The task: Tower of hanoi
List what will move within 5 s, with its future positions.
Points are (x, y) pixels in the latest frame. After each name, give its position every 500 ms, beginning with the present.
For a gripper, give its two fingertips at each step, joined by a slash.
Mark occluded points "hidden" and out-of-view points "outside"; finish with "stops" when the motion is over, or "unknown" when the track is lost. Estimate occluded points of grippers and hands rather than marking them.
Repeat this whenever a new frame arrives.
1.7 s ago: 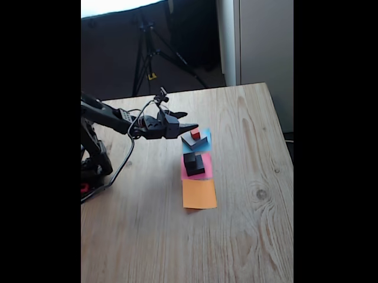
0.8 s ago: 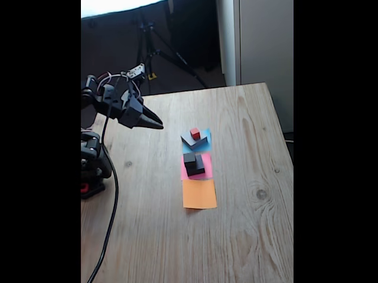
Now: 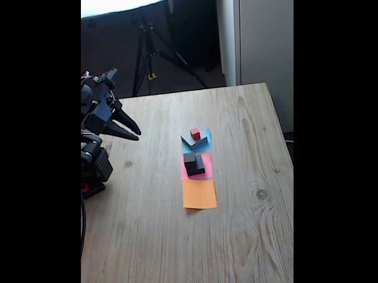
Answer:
black robot gripper: (139, 140)/(141, 134) (154, 153)/(158, 142) (166, 161)/(170, 145) (176, 162)/(177, 144) (185, 165)/(184, 144) (189, 166)/(187, 145) (193, 167)/(190, 146) (196, 167)/(193, 148) (197, 167)/(195, 150) (195, 167)/(194, 152) (193, 166)/(193, 153)

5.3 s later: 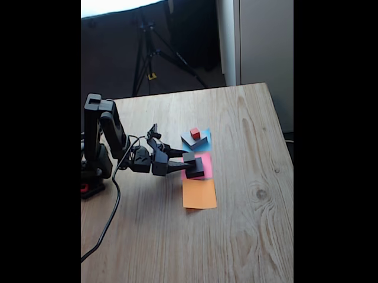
small black cube: (189, 159) (191, 154) (192, 142) (163, 134) (154, 153) (177, 189) (185, 189) (186, 190) (191, 192) stops
black robot gripper: (193, 165)/(192, 153) (196, 160)/(194, 148) (195, 150)/(194, 137) (165, 145)/(168, 132) (154, 164)/(162, 150) (177, 199)/(184, 186) (187, 198)/(193, 183) (189, 198)/(193, 184) (193, 200)/(197, 187) (193, 198)/(198, 180) (188, 185)/(191, 172)

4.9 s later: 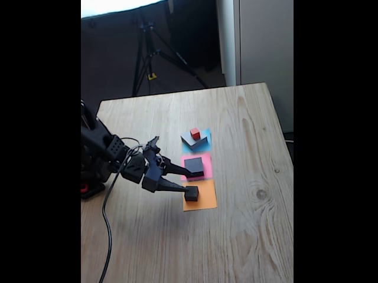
black robot gripper: (189, 190)/(193, 174) (182, 167)/(182, 162) (154, 120)/(153, 116) (151, 107)/(150, 103) (175, 122)/(171, 114) (190, 129)/(181, 117) (195, 132)/(185, 118) (198, 133)/(188, 120) (201, 134)/(191, 121) (201, 135)/(193, 124) (201, 136)/(195, 126)

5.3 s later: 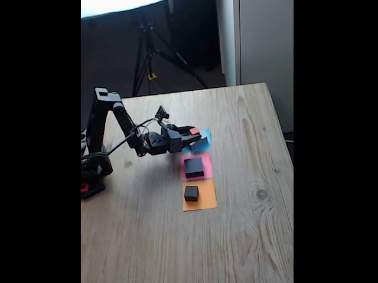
small red cube: (195, 133) (195, 133) (197, 128) (193, 118) (174, 104) (149, 104) (158, 145) (175, 175) (184, 183) (187, 187) (190, 188)
black robot gripper: (201, 136)/(197, 128) (202, 136)/(198, 129) (205, 131)/(200, 123) (201, 121)/(196, 114) (182, 110)/(179, 102) (155, 113)/(157, 106) (162, 155)/(166, 146) (179, 185)/(183, 175) (188, 191)/(192, 181) (191, 196)/(196, 186) (194, 196)/(198, 186)

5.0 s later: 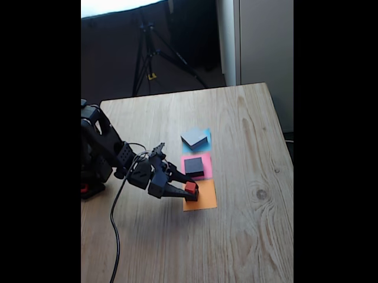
black robot gripper: (194, 196)/(198, 186) (194, 195)/(197, 184) (194, 194)/(198, 184) (194, 194)/(200, 180) (194, 183)/(198, 163) (182, 162)/(183, 153) (163, 140)/(164, 135) (146, 124)/(147, 120) (171, 150)/(169, 127) (182, 163)/(178, 137) (185, 170)/(182, 143)

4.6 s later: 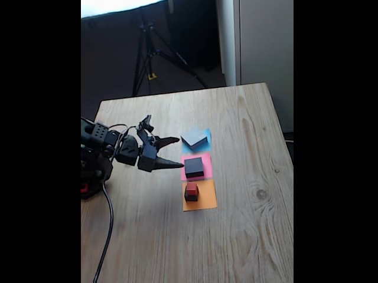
wide black square block: (194, 168) (194, 168) (194, 168) (194, 168) (194, 168) (194, 167) (194, 167) (194, 167) (196, 167) (196, 166) (195, 154)
black robot gripper: (184, 166)/(180, 139) (185, 171)/(182, 144) (187, 177)/(183, 151) (188, 177)/(184, 152) (191, 177)/(186, 152) (194, 176)/(189, 152) (196, 176)/(192, 154) (197, 176)/(194, 155) (198, 175)/(195, 157) (198, 175)/(196, 157) (198, 163)/(194, 146)

